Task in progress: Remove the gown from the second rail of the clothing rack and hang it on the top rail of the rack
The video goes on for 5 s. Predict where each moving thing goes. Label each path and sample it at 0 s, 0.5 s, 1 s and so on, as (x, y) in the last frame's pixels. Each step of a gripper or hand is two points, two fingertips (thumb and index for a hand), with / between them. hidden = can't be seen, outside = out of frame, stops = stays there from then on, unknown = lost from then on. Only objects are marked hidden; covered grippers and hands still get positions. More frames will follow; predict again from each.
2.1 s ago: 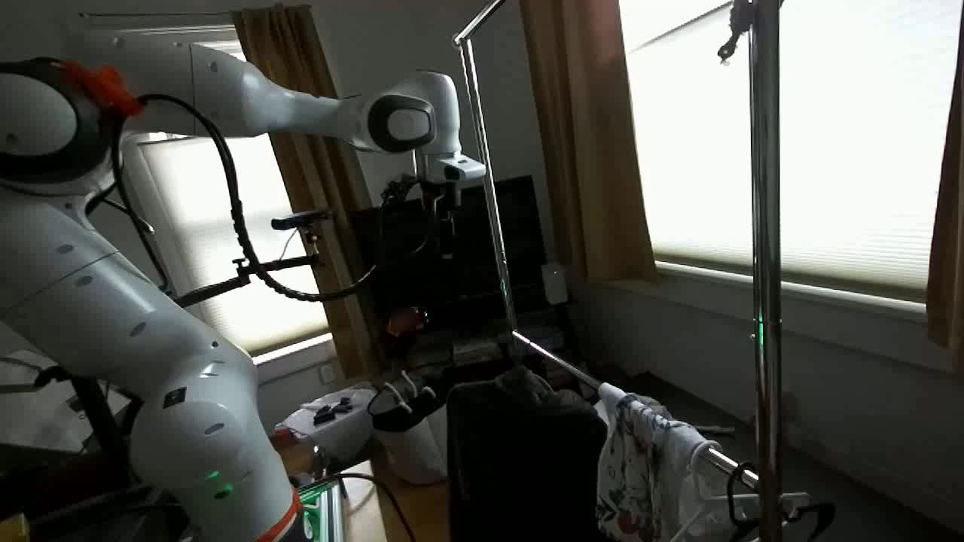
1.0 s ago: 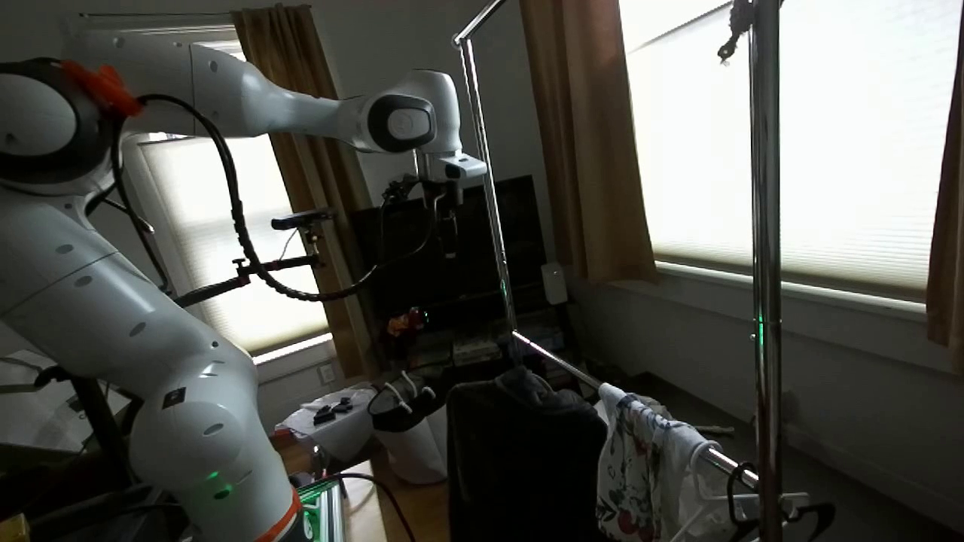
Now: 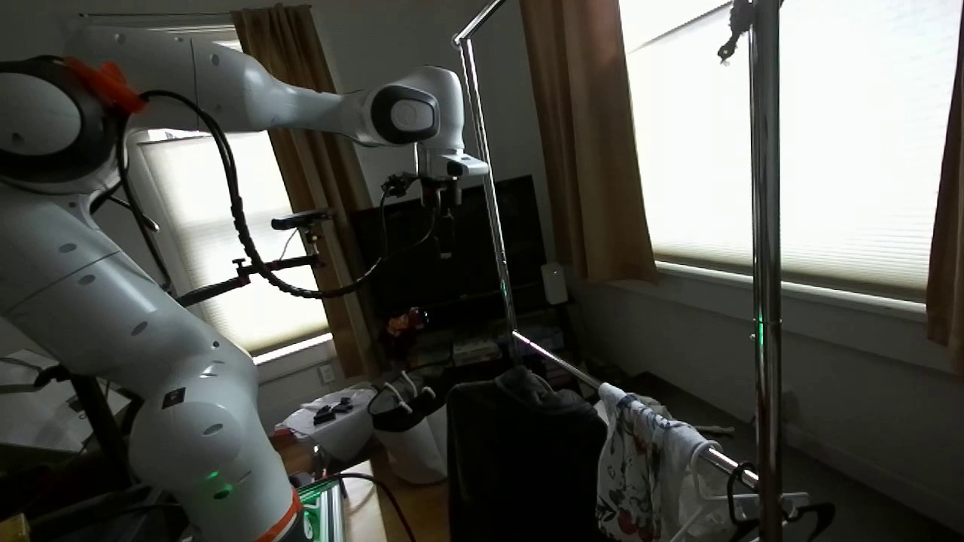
human hand: outside outside outside outside (38, 445)/(29, 456) (100, 422)/(92, 434) outside outside outside outside outside
gripper: (449, 270)/(445, 258) (449, 270)/(445, 258) (449, 270)/(445, 258) (449, 270)/(445, 258) (449, 270)/(445, 258) (434, 297)/(438, 286) (440, 339)/(448, 321) (445, 342)/(452, 324) (454, 381)/(460, 362) (486, 386)/(490, 368) (495, 403)/(498, 391)

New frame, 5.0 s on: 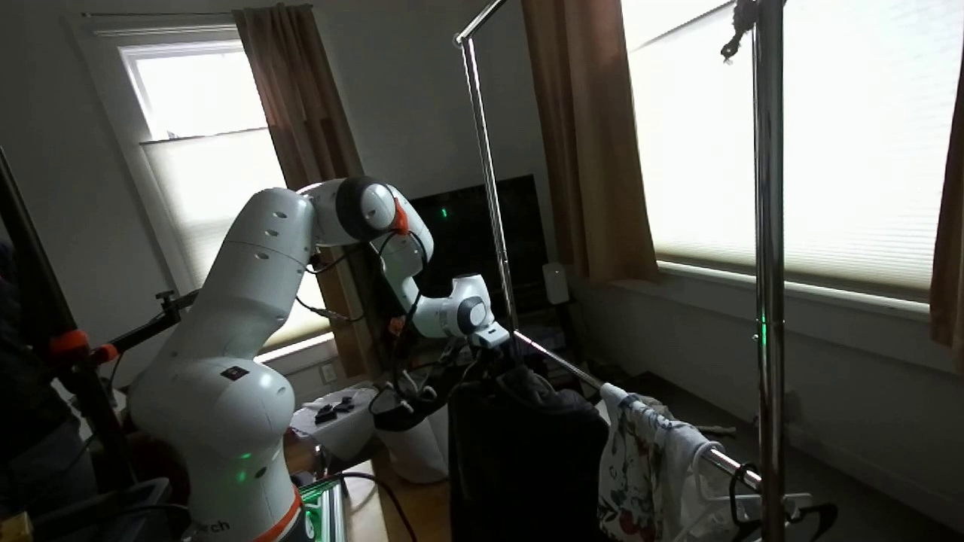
dark grey gown on hanger: (524, 464) (524, 464) (516, 452) (492, 439) (461, 427) (451, 417) (463, 394) (464, 372) (471, 325) (484, 267) (482, 266)
gripper: (495, 403)/(498, 391) (499, 396)/(500, 395) (499, 381)/(499, 380) (481, 343)/(481, 342) (427, 328)/(427, 328) (421, 325)/(421, 324) (434, 268)/(433, 268) (429, 224)/(429, 225) (445, 141)/(444, 141) (438, 68)/(438, 69) (444, 101)/(443, 102)

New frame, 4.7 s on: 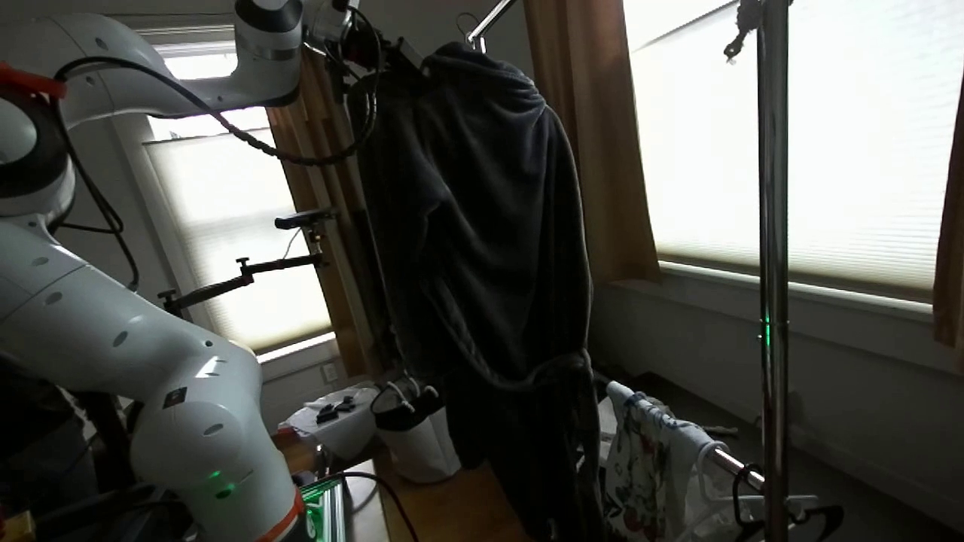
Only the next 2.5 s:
dark grey gown on hanger: (482, 280) (482, 253) (486, 235) (501, 239) (499, 259) (490, 259)
gripper: (441, 82)/(441, 83) (445, 93)/(445, 94) (449, 40)/(449, 41) (472, 58)/(471, 59) (474, 80)/(472, 82) (446, 38)/(440, 53)

